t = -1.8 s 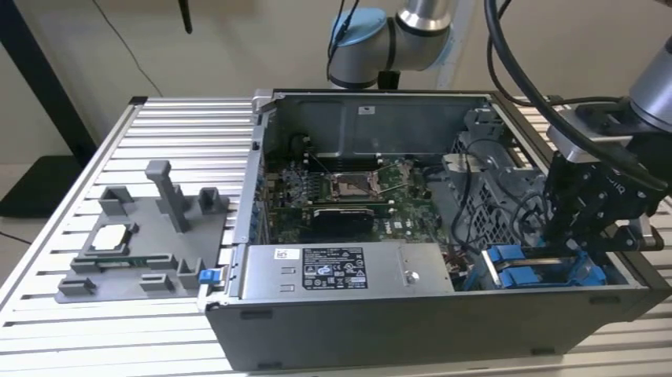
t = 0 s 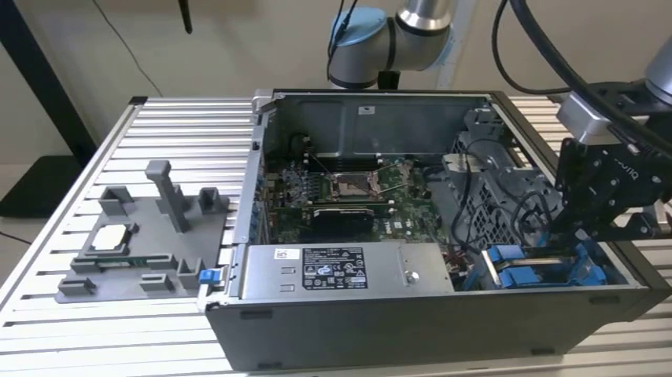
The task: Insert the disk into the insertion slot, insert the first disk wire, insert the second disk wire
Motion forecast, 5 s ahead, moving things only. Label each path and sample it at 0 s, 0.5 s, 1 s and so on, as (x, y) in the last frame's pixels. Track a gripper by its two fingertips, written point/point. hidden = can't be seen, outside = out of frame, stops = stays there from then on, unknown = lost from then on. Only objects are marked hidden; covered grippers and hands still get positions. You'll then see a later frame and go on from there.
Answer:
gripper: (549, 202)/(593, 264) (550, 201)/(594, 263) (550, 201)/(594, 263) (550, 200)/(594, 263) (552, 196)/(597, 258) (553, 192)/(597, 255) (556, 186)/(602, 249) (559, 182)/(605, 245) (565, 179)/(611, 242) (572, 177)/(619, 239) (581, 176)/(629, 238)

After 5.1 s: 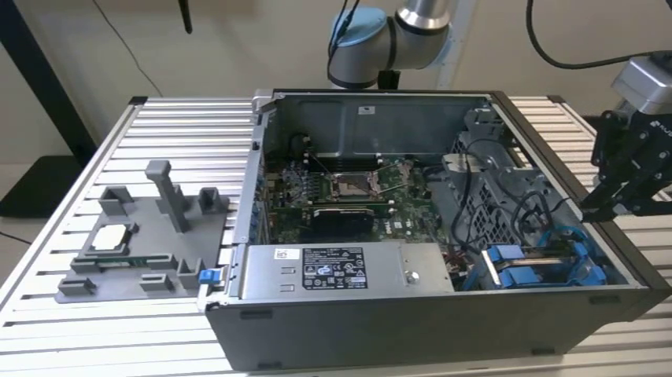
gripper: (582, 177)/(630, 239) (584, 179)/(632, 241) (582, 179)/(629, 241) (580, 178)/(624, 240) (589, 210)/(589, 210) (588, 207)/(588, 207) (588, 207)/(588, 207) (588, 208)/(588, 208) (589, 208)/(589, 208) stops

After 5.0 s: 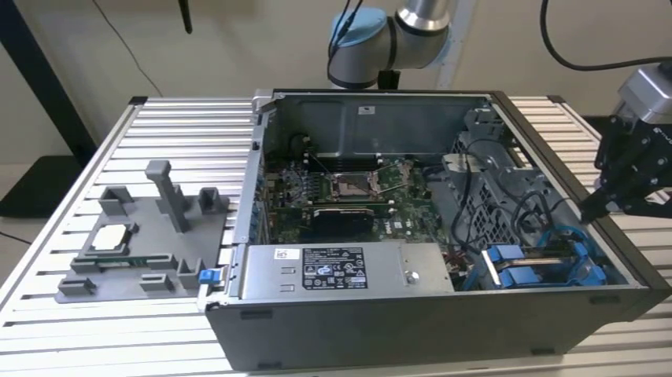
gripper: (593, 211)/(593, 211) (583, 176)/(622, 239) (586, 175)/(626, 239) (588, 177)/(629, 242) (588, 181)/(629, 246) (584, 186)/(623, 251) (585, 202)/(609, 242) (592, 223)/(592, 223) (592, 224)/(592, 224) (584, 187)/(621, 253) (585, 187)/(623, 253)

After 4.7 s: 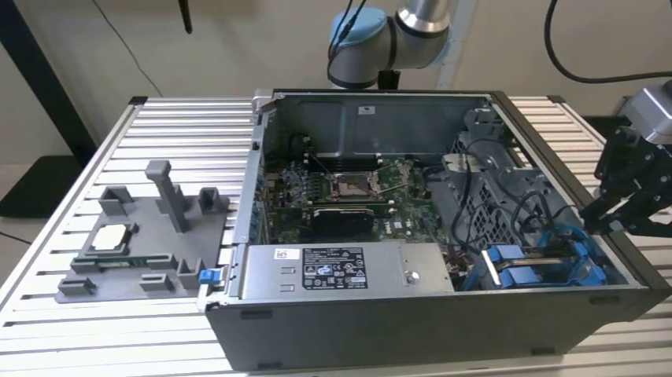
black disk cable: (546, 215) (546, 214) (547, 214) (547, 213) (547, 213) (547, 212) (547, 212) (545, 210) (543, 208) (540, 205) (536, 204)
gripper: (584, 187)/(622, 253) (585, 187)/(623, 253) (587, 186)/(626, 252) (587, 185)/(626, 252) (596, 223)/(596, 223) (597, 224)/(597, 224) (598, 222)/(598, 222) (595, 218)/(595, 218) (588, 215)/(588, 215) (580, 212)/(580, 212) (571, 210)/(571, 210)

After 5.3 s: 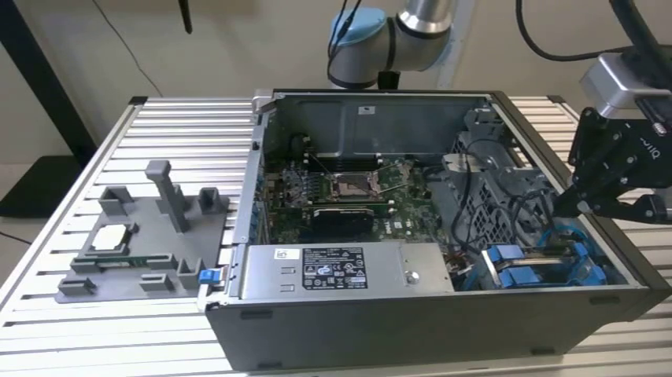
black disk cable: (533, 203) (530, 204) (526, 205) (522, 206) (519, 208) (519, 209) (520, 210) (521, 212) stops
gripper: (563, 210)/(563, 210) (549, 211)/(549, 211) (540, 212)/(540, 212) (536, 216)/(536, 216) (538, 222)/(538, 222) (540, 229)/(540, 229) (540, 230)/(540, 230) (544, 232)/(544, 232) (544, 237)/(544, 237) stops

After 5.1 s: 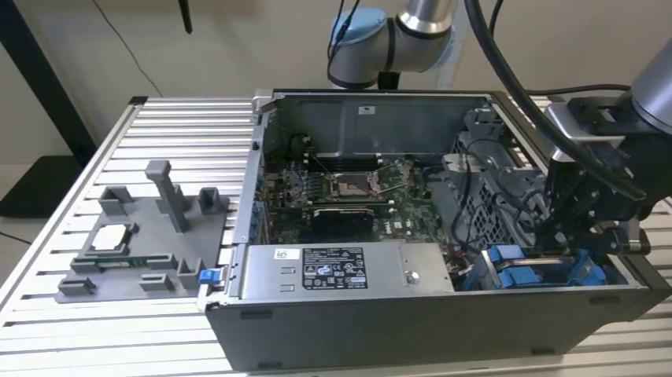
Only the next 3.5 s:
gripper: (547, 241)/(547, 241) (547, 242)/(547, 242) (547, 243)/(547, 243) (546, 244)/(546, 244) (540, 233)/(552, 259) (534, 210)/(565, 277) (539, 202)/(571, 270) (544, 192)/(579, 261)

